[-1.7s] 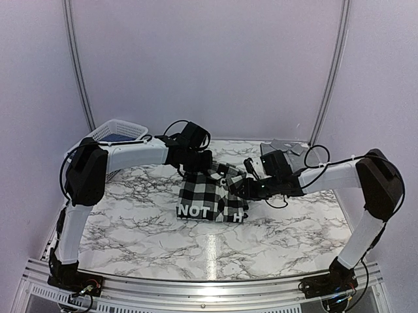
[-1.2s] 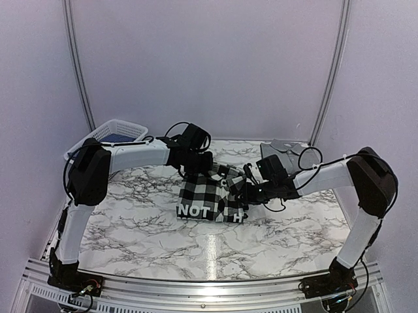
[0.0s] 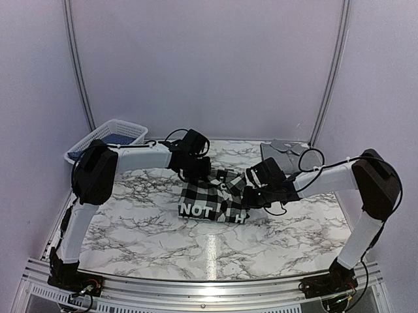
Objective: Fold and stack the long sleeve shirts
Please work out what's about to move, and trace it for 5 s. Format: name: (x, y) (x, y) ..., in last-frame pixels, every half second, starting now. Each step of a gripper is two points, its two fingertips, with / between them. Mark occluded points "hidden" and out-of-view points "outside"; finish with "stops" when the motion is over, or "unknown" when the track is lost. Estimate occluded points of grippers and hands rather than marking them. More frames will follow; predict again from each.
black and white plaid shirt: (214, 196) (214, 197) (214, 198) (215, 198) (208, 197) (185, 194) (173, 192) stops
folded grey shirt: (289, 158) (289, 158) (289, 158) (289, 158) (289, 158) (289, 158) (289, 158) (289, 158) (288, 161) (271, 178) (253, 193)
robot's left gripper: (204, 172)/(208, 172) (181, 164)/(200, 159) (177, 193)/(190, 189) (186, 201)/(192, 198) (183, 202)/(184, 202) (150, 199)/(151, 199) (144, 197)/(147, 196) (139, 197)/(147, 195) (136, 190)/(145, 187) (135, 184)/(144, 181) (135, 182)/(145, 179)
robot's right gripper: (242, 202)/(243, 202) (244, 188)/(257, 189) (250, 182)/(264, 185) (251, 183)/(265, 186) (252, 177)/(267, 180) (257, 168)/(272, 168) (260, 167)/(269, 166) (263, 171)/(270, 170) (268, 174)/(268, 174) (251, 196)/(251, 196) (214, 211)/(214, 211)

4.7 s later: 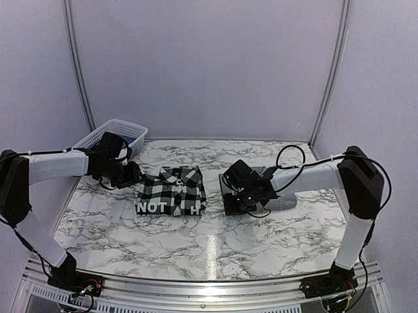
black and white plaid shirt: (172, 192) (172, 192) (172, 192) (172, 192) (172, 192) (171, 191) (184, 182) (217, 182) (244, 187) (248, 190) (248, 191)
folded grey shirt: (257, 190) (249, 195) (246, 198) stops
robot's left gripper: (135, 182)/(144, 179) (136, 182)/(145, 179) (133, 185)/(144, 181) (132, 193)/(145, 189) (138, 197)/(149, 192) (148, 195)/(148, 195) (157, 180)/(157, 180) (198, 173)/(198, 173) (221, 186)/(222, 186) (222, 186)/(222, 186) (210, 187)/(222, 183)
robot's right gripper: (229, 210)/(229, 210) (207, 210)/(215, 210) (187, 182)/(199, 183) (190, 192)/(205, 193) (188, 194)/(201, 195) (191, 192)/(192, 192) (197, 182)/(197, 182) (238, 175)/(239, 175) (269, 186)/(269, 186) (269, 188)/(273, 188) (269, 180)/(284, 180)

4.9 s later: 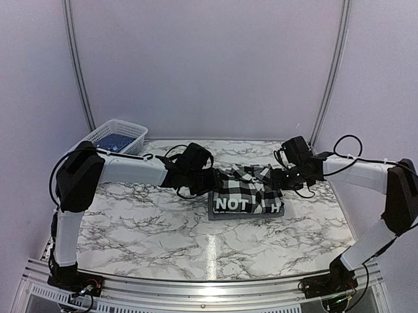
black and white plaid shirt: (248, 191) (248, 191) (248, 191) (248, 191) (248, 191) (253, 194) (277, 203) (294, 211) (299, 213) stops
folded grey shirt: (246, 198) (246, 198) (246, 198) (246, 198) (246, 198) (251, 200) (274, 209) (290, 216) (294, 217) stops
robot's left gripper: (212, 188)/(223, 184) (201, 181)/(215, 176) (191, 183)/(205, 178) (177, 182)/(191, 177) (165, 179)/(179, 174) (165, 179)/(179, 174) (165, 180)/(179, 174) (166, 180)/(180, 174) (166, 182)/(180, 176) (165, 182)/(180, 176) (154, 161)/(176, 154)
robot's right gripper: (269, 184)/(283, 184) (238, 174)/(257, 172) (231, 194)/(252, 190) (206, 180)/(229, 175) (185, 185)/(205, 180) (192, 187)/(213, 184) (216, 194)/(237, 194) (240, 201)/(262, 203) (247, 201)/(268, 203) (239, 185)/(260, 187) (243, 163)/(265, 164)

